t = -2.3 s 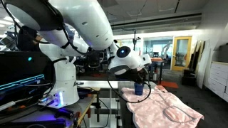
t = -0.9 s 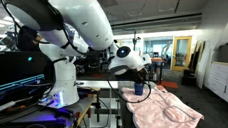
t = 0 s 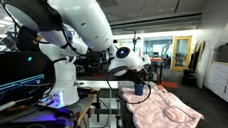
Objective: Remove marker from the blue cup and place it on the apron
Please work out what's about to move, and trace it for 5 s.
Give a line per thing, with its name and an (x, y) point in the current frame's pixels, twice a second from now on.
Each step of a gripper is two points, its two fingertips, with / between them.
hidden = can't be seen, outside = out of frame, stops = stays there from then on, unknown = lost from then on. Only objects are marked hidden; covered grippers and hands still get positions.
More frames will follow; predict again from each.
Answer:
gripper: (151, 76)/(141, 72) (150, 76)/(140, 72) (148, 78)/(139, 74) (147, 79)/(138, 75) (146, 81)/(136, 77) (146, 82)/(137, 77) (145, 82)/(138, 79) (143, 82)/(141, 80) (143, 81)/(141, 80) (143, 81)/(141, 80) (145, 80)/(143, 79)

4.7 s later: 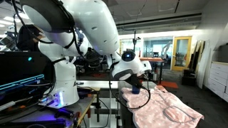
marker with orange cap: (138, 85) (139, 83) (139, 82) (140, 80) (142, 77) (144, 80) (146, 82) (147, 85) (144, 91) (142, 94) (141, 98)
gripper: (144, 80)/(142, 79) (146, 79)/(144, 78) (148, 77)/(145, 76) (147, 74)/(144, 73) (148, 71)/(146, 70) (152, 71)/(150, 70) (156, 76)/(154, 74) (156, 83)/(153, 81) (153, 90)/(151, 88) (151, 93)/(149, 91) (149, 97)/(147, 95)

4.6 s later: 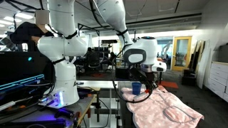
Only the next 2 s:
marker with orange cap: (141, 95) (141, 99) (140, 102) stops
gripper: (151, 94)/(149, 92) (149, 98)/(147, 96) (150, 101)/(144, 95) (154, 100)/(145, 92) (158, 98)/(147, 90)

